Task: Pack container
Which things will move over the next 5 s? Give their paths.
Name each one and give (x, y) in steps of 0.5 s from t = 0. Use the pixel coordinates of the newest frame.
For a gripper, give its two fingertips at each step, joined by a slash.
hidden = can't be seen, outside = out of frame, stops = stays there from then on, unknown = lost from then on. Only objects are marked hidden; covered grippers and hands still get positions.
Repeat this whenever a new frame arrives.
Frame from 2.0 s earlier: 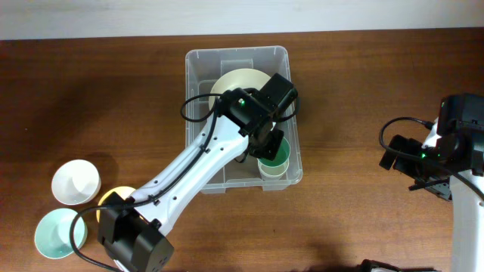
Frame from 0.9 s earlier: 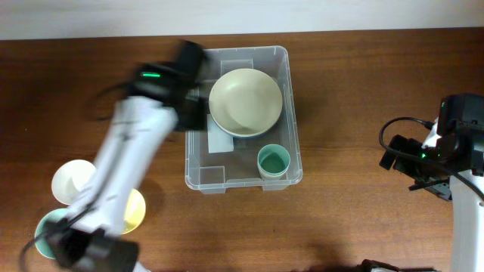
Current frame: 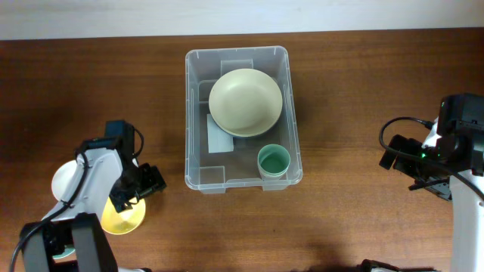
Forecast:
yellow bowl: (121, 210) (122, 211) (127, 191) (138, 173) (171, 168) (205, 163) (221, 160) stops
robot's left gripper: (133, 206)/(160, 189) (142, 197)/(149, 193) (144, 195)/(144, 195) (157, 142)/(157, 142) (224, 132)/(224, 132) (239, 154)/(239, 154) (235, 160)/(243, 161) (148, 127)/(177, 119) (76, 150)/(103, 134) (94, 175)/(117, 160) (103, 167)/(109, 163)

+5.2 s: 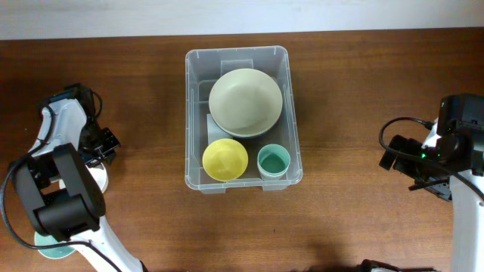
small white bowl: (83, 178) hidden hidden hidden hidden (225, 159) stops
mint green bowl: (60, 233) (60, 233) (60, 233) (60, 233) (60, 233) (60, 233) (60, 233) (60, 233) (65, 231) (72, 228) (104, 155)
robot's left gripper: (103, 167)/(108, 163) (108, 166)/(108, 166) (163, 117)/(163, 117) (240, 144)/(240, 144) (234, 157)/(256, 159) (165, 146)/(189, 141) (52, 188)/(76, 162) (70, 224)/(84, 196) (82, 219)/(90, 203) (86, 209)/(86, 209) (120, 138)/(120, 138)

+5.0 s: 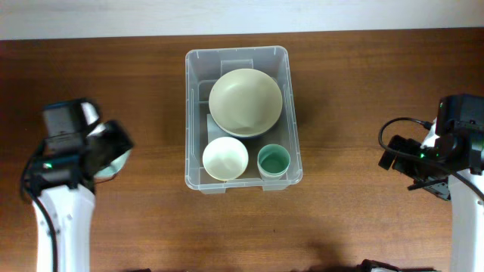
mint green bowl: (104, 155) (166, 130) (202, 131) (214, 145) (225, 158) stops
robot's left gripper: (120, 138)/(120, 138) (216, 124)/(216, 124) (225, 127)/(225, 127) (241, 142)/(241, 142) (231, 146)/(250, 147) (205, 128)/(225, 129) (141, 92)/(163, 88) (101, 89)/(141, 78) (100, 99)/(141, 89) (95, 136)/(141, 127) (108, 195)/(152, 188)
robot's right gripper: (384, 161)/(425, 183) (384, 161)/(425, 183) (384, 161)/(425, 183) (384, 161)/(425, 183) (384, 161)/(425, 183) (382, 154)/(423, 175) (320, 100)/(360, 104) (312, 97)/(350, 100) (327, 98)/(369, 101) (339, 140)/(383, 144) (348, 173)/(390, 180)

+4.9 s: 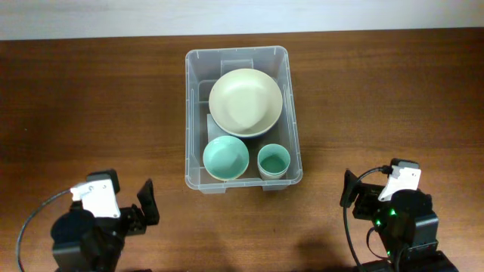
robot's left gripper: (105, 189)/(150, 181) (111, 204)/(155, 196) (111, 204)/(155, 196) (111, 204)/(155, 197) (111, 205)/(155, 197) (111, 205)/(155, 197) (111, 204)/(155, 197) (111, 205)/(155, 197) (111, 205)/(155, 197) (116, 203)/(158, 196) (116, 165)/(161, 166)
robot's right gripper: (347, 173)/(389, 179) (349, 172)/(391, 180) (351, 178)/(394, 185) (355, 190)/(397, 196) (357, 167)/(399, 173) (357, 157)/(401, 161) (344, 165)/(385, 165) stops

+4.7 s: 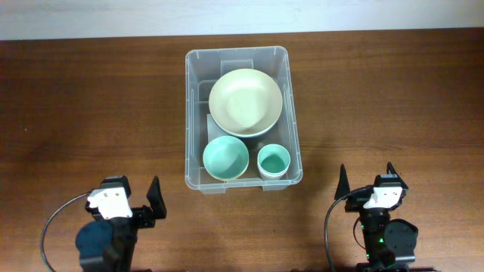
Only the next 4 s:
robot's left gripper: (113, 182)/(156, 177) (116, 164)/(162, 166) (123, 169)/(166, 174) stops

